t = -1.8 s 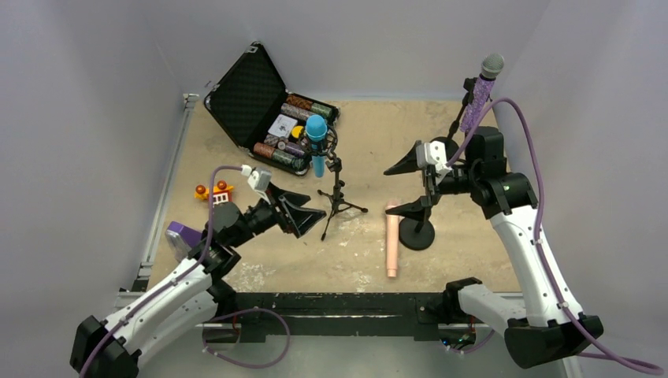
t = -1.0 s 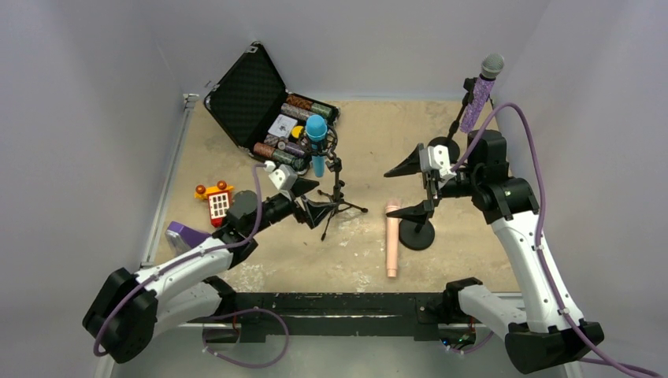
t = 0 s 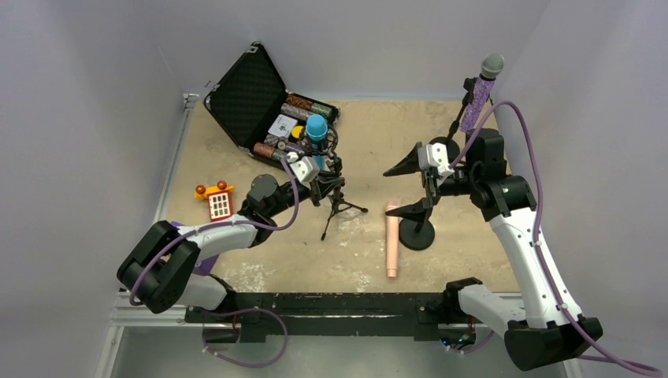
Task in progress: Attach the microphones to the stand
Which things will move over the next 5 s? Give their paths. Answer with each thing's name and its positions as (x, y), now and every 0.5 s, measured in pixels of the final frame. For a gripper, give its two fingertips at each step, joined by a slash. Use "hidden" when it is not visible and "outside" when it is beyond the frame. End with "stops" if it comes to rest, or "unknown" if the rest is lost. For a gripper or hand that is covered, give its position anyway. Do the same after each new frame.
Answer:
blue microphone: (317, 144) (278, 148) (236, 145) (225, 145) stops
black tripod stand with shock mount: (335, 182) (299, 184) (262, 173) (254, 171) stops
robot's left gripper: (342, 176)/(343, 177) (308, 175)/(309, 176) (264, 158)/(265, 158) (248, 162)/(266, 164) (244, 177)/(274, 179) (270, 205)/(291, 202) (318, 225)/(341, 230) (354, 237)/(380, 244) (370, 246)/(395, 252) (377, 247)/(399, 252) (378, 251)/(394, 254)

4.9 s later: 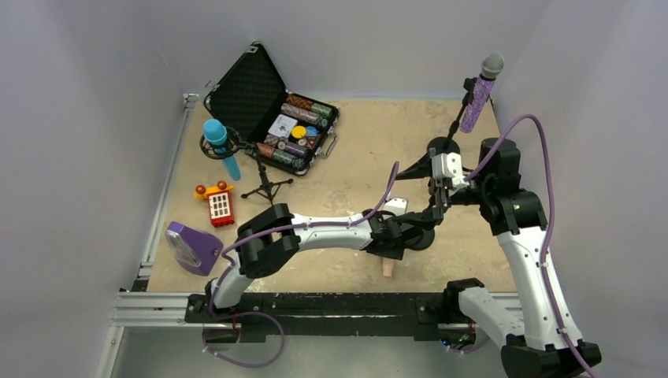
pink microphone: (391, 239) (371, 234) (328, 223) (331, 171) (377, 144) (397, 152) (430, 136) (466, 127) (492, 138) (491, 152) (479, 161)
robot's left gripper: (379, 250)/(395, 254) (358, 245)/(368, 247) (315, 235)/(325, 239) (317, 195)/(327, 202) (365, 170)/(374, 179) (385, 174)/(393, 184) (341, 171)/(363, 193) (342, 204)/(360, 231) (406, 180)/(417, 214) (434, 174)/(442, 208) (441, 184)/(444, 193)
robot's right gripper: (393, 217)/(392, 179) (393, 218)/(392, 179) (393, 218)/(391, 179) (396, 201)/(395, 161) (391, 169)/(393, 139) (384, 156)/(385, 147) (409, 140)/(413, 128) (452, 125)/(463, 114) (482, 136)/(496, 130) (476, 152)/(488, 147) (468, 160)/(479, 154)

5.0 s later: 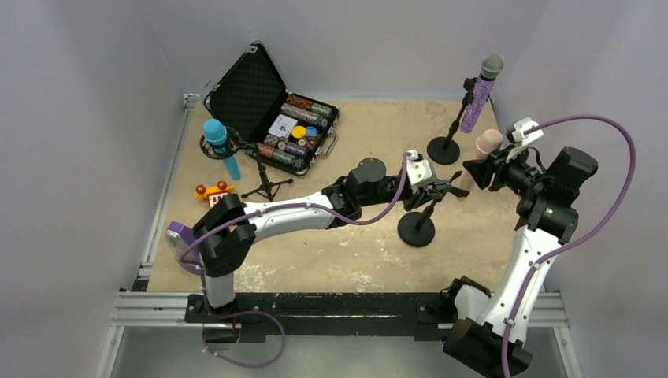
pink microphone: (478, 162) (469, 171) (462, 174) (462, 175) (461, 175) (461, 175) (461, 175) (461, 175) (440, 160) (384, 119) (357, 107)
black round-base stand with clip: (427, 215) (426, 216) (425, 217) (425, 217) (425, 217) (425, 217) (425, 217) (425, 217) (408, 205) (362, 171) (346, 158)
robot's left gripper: (440, 184)/(443, 192) (439, 183)/(444, 194) (436, 181)/(443, 195) (418, 166)/(435, 196) (382, 188)/(397, 220) (383, 205)/(396, 234) (418, 207)/(428, 230) (433, 201)/(437, 210) (434, 202)/(435, 204) (364, 150)/(365, 151) (344, 135)/(346, 135)
robot's right gripper: (467, 162)/(478, 156) (456, 172)/(465, 164) (449, 175)/(457, 168) (443, 177)/(466, 156) (456, 160)/(488, 133) (425, 193)/(440, 155) (419, 206)/(431, 167) (419, 207)/(430, 167) (418, 209)/(430, 169) (418, 211)/(429, 170) (417, 215)/(428, 175)

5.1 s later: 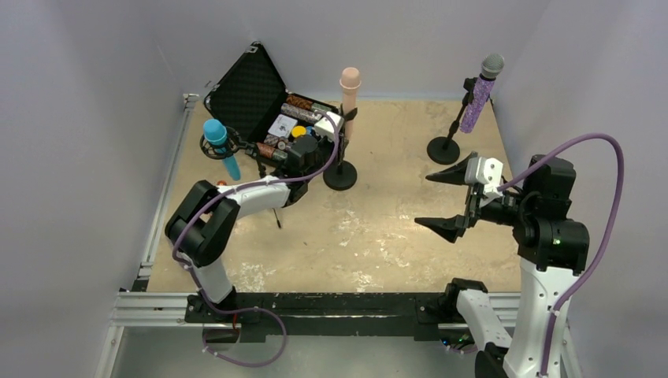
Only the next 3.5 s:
robot's left gripper: (339, 136)/(347, 140) (329, 143)/(347, 153) (306, 174)/(329, 188) (280, 192)/(304, 210) (266, 207)/(290, 225) (264, 212)/(288, 229) stops
robot's right gripper: (416, 216)/(427, 176) (415, 218)/(426, 179) (413, 221)/(425, 185) (412, 218)/(431, 188) (419, 196)/(446, 177) (421, 191)/(449, 178) stops

